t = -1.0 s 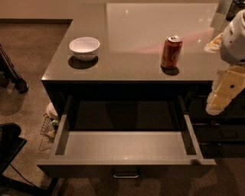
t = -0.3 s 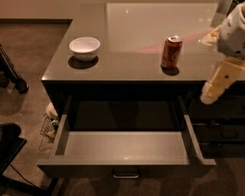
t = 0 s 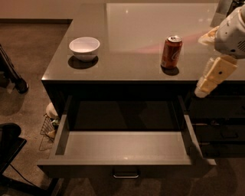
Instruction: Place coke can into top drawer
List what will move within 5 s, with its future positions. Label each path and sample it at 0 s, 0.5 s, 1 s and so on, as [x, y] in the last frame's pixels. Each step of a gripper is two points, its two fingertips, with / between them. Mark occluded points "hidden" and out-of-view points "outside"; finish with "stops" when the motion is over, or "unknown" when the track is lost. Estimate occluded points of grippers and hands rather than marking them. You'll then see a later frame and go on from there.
red coke can: [171, 52] [171, 52] [171, 52] [171, 52] [171, 52] [171, 52] [171, 52] [167, 53] [159, 54] [156, 46] [153, 38]
robot gripper: [199, 94]/[199, 40] [198, 89]/[207, 40] [200, 83]/[218, 36] [198, 81]/[217, 36] [193, 75]/[214, 35] [180, 63]/[203, 32] [167, 55]/[188, 31] [157, 53]/[172, 35] [149, 51]/[157, 41] [144, 43]/[154, 30] [139, 35]/[150, 20]

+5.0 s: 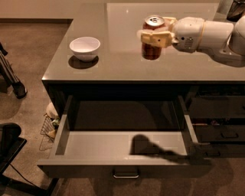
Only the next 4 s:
red coke can: [153, 38] [142, 49] [132, 61] [123, 80] [118, 100] [115, 111] [113, 116] [112, 117] [112, 118]
robot gripper: [139, 35]/[150, 20] [129, 47]/[140, 33] [119, 58]/[129, 45] [110, 77]/[120, 65] [106, 100]/[114, 87] [103, 112]/[110, 99] [101, 118]/[108, 104] [100, 119]/[107, 104] [98, 121]/[106, 103]

